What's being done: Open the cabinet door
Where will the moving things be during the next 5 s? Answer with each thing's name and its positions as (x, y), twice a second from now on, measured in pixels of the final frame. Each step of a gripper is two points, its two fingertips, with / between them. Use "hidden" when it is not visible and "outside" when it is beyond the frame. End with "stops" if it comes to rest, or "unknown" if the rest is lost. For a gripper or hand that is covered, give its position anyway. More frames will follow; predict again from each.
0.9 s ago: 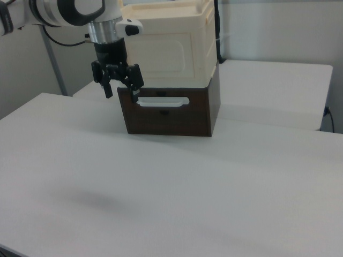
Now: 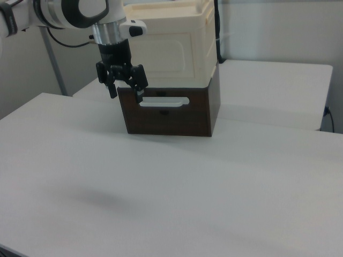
cream cabinet door with copper handle: (156, 57) (156, 57) (156, 57) (156, 57) (156, 57) (156, 57) (157, 57) (157, 57) (158, 61) (159, 64) (163, 67)
gripper: (139, 102)/(116, 98) (138, 102)/(115, 97) (148, 102)/(125, 95) (150, 82)/(125, 79) (145, 68)/(123, 66) (128, 58)/(108, 56) (134, 58)/(118, 57) (130, 60)/(124, 60) (129, 59)/(125, 59) (124, 70)/(120, 70) (139, 90)/(129, 90)

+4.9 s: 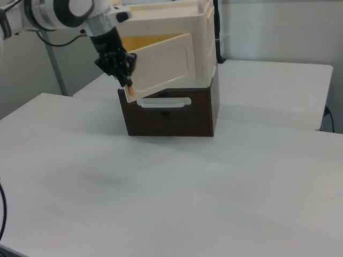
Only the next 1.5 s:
cream cabinet door with copper handle: (160, 66) (172, 70) (182, 73) (188, 73)
gripper: (130, 85)/(125, 85) (139, 98)/(113, 95) (132, 102)/(106, 98) (134, 99)/(111, 94)

